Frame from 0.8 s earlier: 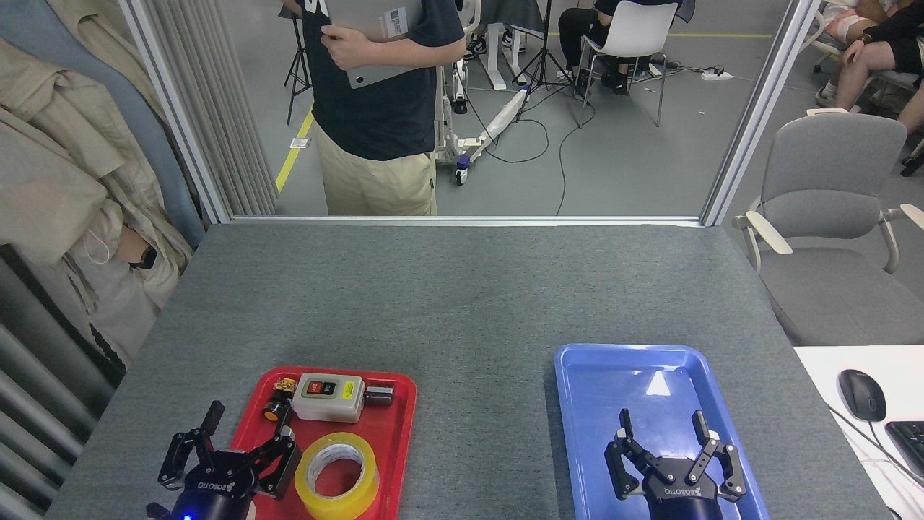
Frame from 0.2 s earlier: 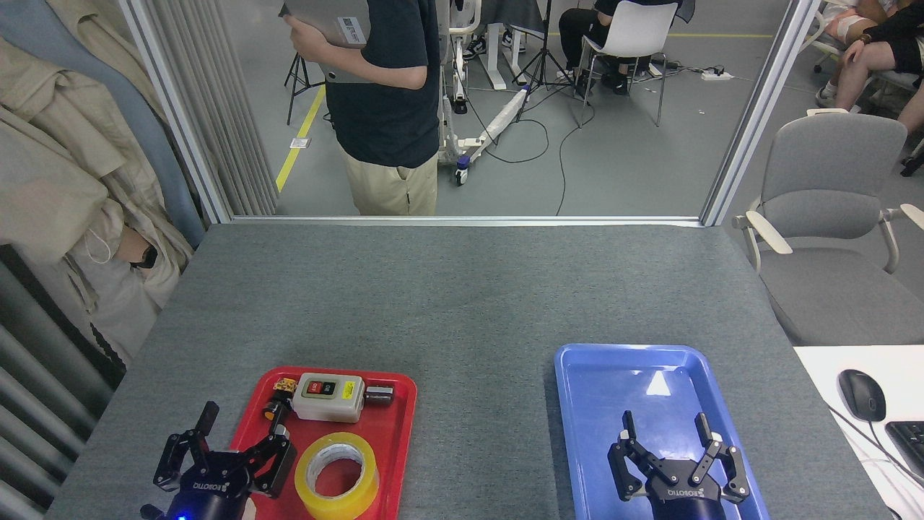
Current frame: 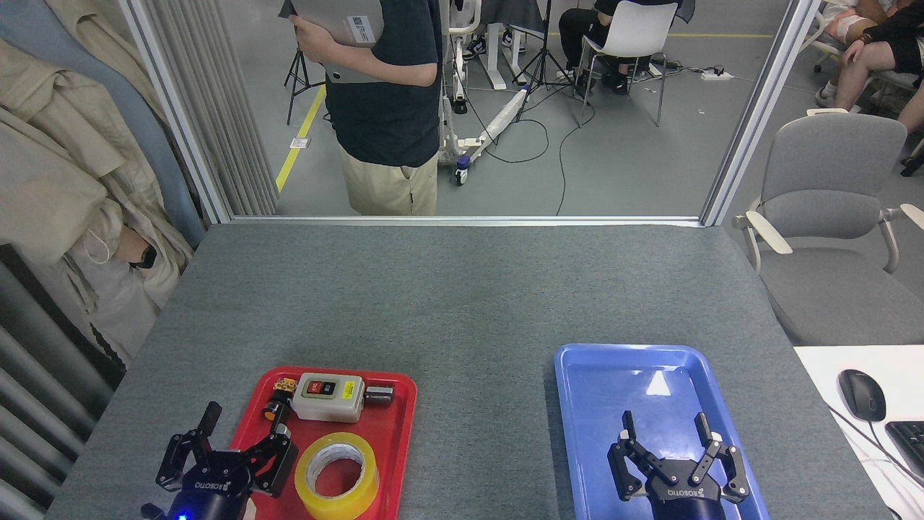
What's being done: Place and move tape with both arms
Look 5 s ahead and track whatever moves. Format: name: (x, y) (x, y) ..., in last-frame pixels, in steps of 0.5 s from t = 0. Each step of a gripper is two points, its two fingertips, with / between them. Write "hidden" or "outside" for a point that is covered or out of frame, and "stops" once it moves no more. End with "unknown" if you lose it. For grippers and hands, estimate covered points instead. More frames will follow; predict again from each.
yellow tape roll: (336, 475) (336, 475) (336, 475) (336, 475) (351, 470) (421, 449) (468, 438) (464, 432) (458, 433) (516, 415) (587, 405)
robot's left gripper: (222, 399)/(285, 402) (264, 398)/(319, 410) (284, 448)/(335, 461) (291, 447)/(331, 456) (330, 465)/(330, 465) (407, 419)/(407, 419) (463, 425)/(463, 425) (456, 420)/(456, 420) (453, 421)/(454, 421) (415, 399)/(427, 407) (337, 384)/(373, 400)
robot's right gripper: (694, 415)/(627, 414) (693, 415)/(627, 414) (694, 415)/(627, 414) (693, 414)/(626, 414) (692, 414)/(625, 414) (684, 413)/(618, 415) (592, 420)/(540, 461) (502, 450)/(467, 500) (464, 470)/(462, 471) (465, 471)/(465, 471) (565, 408)/(565, 408)

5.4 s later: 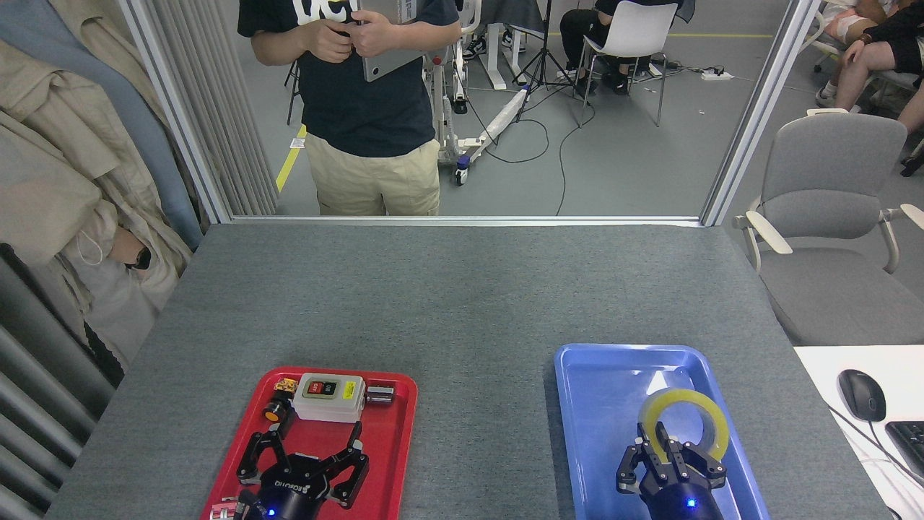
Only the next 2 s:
yellow tape roll: (683, 429) (669, 439) (653, 453) stops
robot's left gripper: (299, 407)/(360, 420) (274, 407)/(336, 421) (271, 397)/(333, 411) (269, 399)/(328, 405) (259, 387)/(317, 388)
robot's right gripper: (646, 426)/(646, 426) (679, 438)/(618, 441) (682, 397)/(619, 402) stops

